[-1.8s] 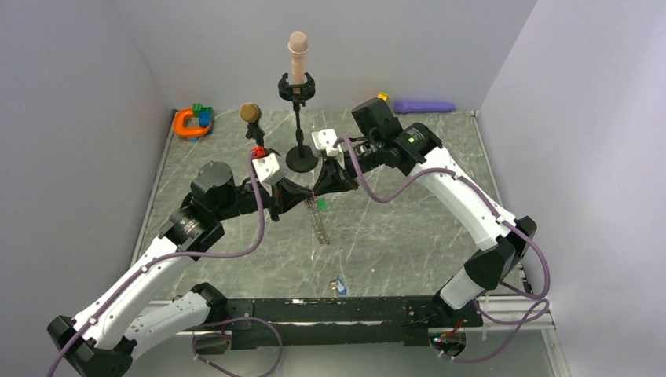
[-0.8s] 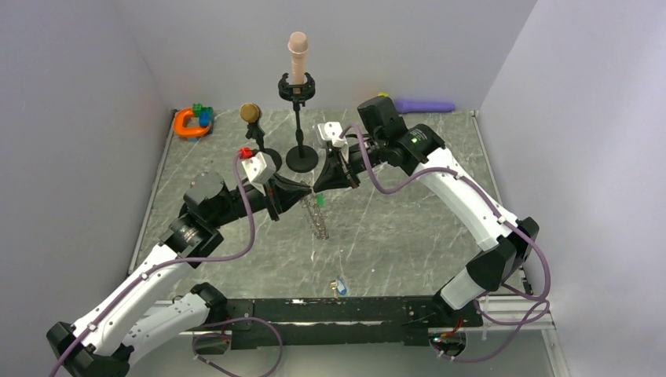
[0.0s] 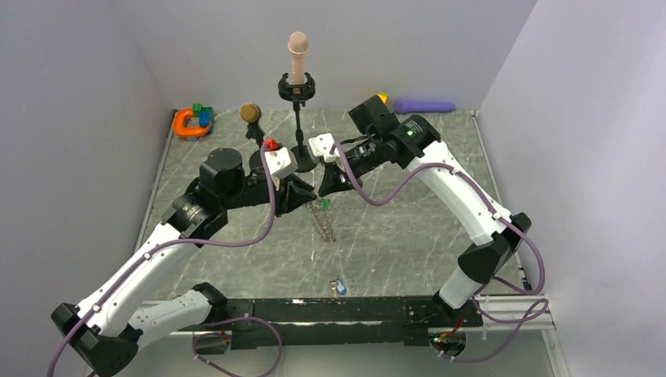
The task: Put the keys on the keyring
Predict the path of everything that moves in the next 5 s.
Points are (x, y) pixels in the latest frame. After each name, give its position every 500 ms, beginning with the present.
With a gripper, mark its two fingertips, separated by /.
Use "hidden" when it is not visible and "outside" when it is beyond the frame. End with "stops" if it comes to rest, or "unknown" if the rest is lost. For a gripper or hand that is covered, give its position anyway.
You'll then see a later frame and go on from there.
large metal keyring disc: (322, 218) (325, 218) (324, 217) (321, 214) (316, 210) (317, 206) (318, 197) (315, 196) (312, 194) (312, 192) (310, 189)
green-tagged key: (326, 204) (328, 204) (326, 204) (323, 201) (318, 196) (318, 191) (316, 184) (316, 178) stops
robot's left gripper: (314, 190)/(316, 196) (316, 193)/(317, 198) (319, 196)/(319, 196) (312, 195)/(312, 195) (311, 189)/(311, 189) (311, 179)/(311, 179) (311, 174)/(311, 174) (310, 171)/(310, 171) (313, 169)/(313, 169) (313, 166)/(313, 166) (316, 159)/(316, 159)
robot's right gripper: (319, 194)/(319, 194) (321, 194)/(321, 194) (321, 194)/(321, 194) (319, 198)/(316, 188) (322, 188)/(319, 177) (320, 186)/(317, 177) (323, 175)/(321, 166) (321, 172)/(319, 163) (319, 169)/(318, 165) stops

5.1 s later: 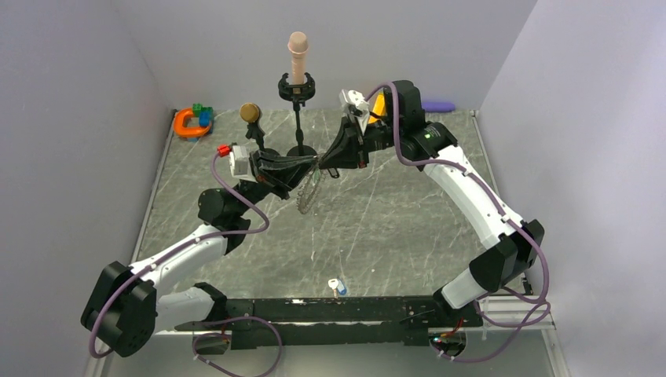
large metal keyring disc: (309, 187) (318, 187) (316, 187) (314, 188) (317, 187) (324, 205) (327, 205) (327, 204) (323, 210) (319, 212) (317, 210)
green-tagged key: (316, 176) (322, 173) (320, 173) (318, 174) (320, 174) (324, 194) (327, 194) (328, 193) (327, 195) (323, 196) (321, 193)
robot's left gripper: (316, 158)/(316, 158) (315, 157)/(315, 157) (315, 158)/(315, 158) (315, 158)/(315, 158) (301, 155)/(308, 171) (306, 166)/(312, 180) (318, 181)/(322, 192) (322, 185)/(323, 186) (321, 189)/(321, 189) (319, 187)/(319, 187) (314, 183)/(314, 183)
robot's right gripper: (318, 166)/(318, 164) (324, 160)/(323, 154) (319, 161)/(318, 155) (317, 159)/(317, 159) (317, 159)/(317, 159) (320, 183)/(320, 183) (324, 183)/(324, 183) (324, 184)/(324, 184) (323, 189)/(323, 187) (325, 188)/(321, 174) (334, 178)/(330, 165)

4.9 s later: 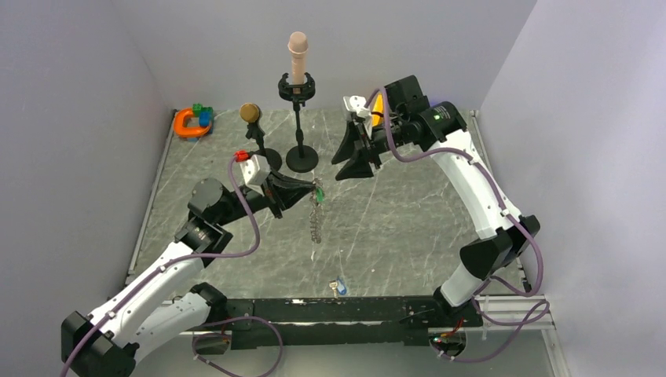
large metal keyring disc: (316, 211) (318, 198) (317, 196) (314, 199) (310, 201) (311, 199) (314, 197) (318, 194) (322, 192) (322, 195) (319, 200)
green-tagged key: (321, 195) (323, 183) (322, 180) (320, 181) (316, 186) (312, 189) hidden hidden hidden hidden hidden
robot's left gripper: (314, 184)/(314, 184) (315, 173)/(315, 173) (315, 171)/(315, 171) (315, 171)/(315, 171) (313, 170)/(313, 170) (308, 170)/(308, 170) (307, 178)/(307, 178) (323, 171)/(323, 171) (313, 170)/(313, 170) (295, 199)/(295, 199) (295, 199)/(295, 199)
robot's right gripper: (335, 177)/(332, 163) (324, 170)/(321, 158) (323, 169)/(319, 160) (320, 171)/(319, 170) (317, 177)/(317, 177) (323, 178)/(320, 167) (336, 181)/(333, 166) (356, 184)/(357, 172) (361, 188)/(363, 176) stops

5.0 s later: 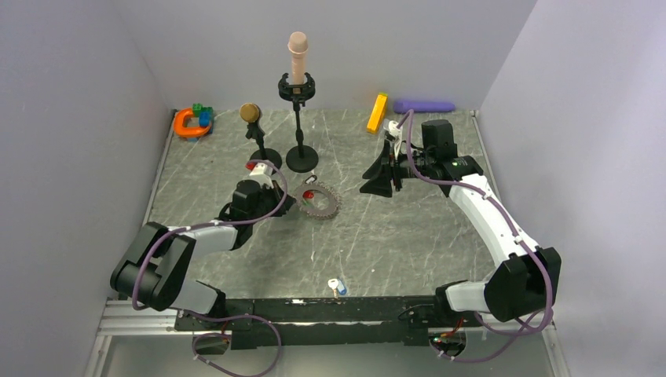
robot's left gripper: (294, 199)/(294, 199) (281, 202)/(292, 201) (249, 184)/(274, 184) (239, 186)/(266, 184) (242, 191)/(269, 189) (238, 198)/(266, 196) (233, 206)/(259, 203) (233, 204)/(259, 199) (238, 199)/(262, 195) (246, 214)/(269, 208) (233, 211)/(258, 205)
robot's right gripper: (360, 189)/(363, 177) (360, 189)/(363, 177) (361, 196)/(363, 183) (366, 208)/(366, 185) (371, 210)/(375, 182) (390, 185)/(409, 163) (400, 180)/(426, 166) (396, 186)/(420, 169) (395, 185)/(420, 170) (392, 194)/(414, 178) (407, 171)/(436, 170)

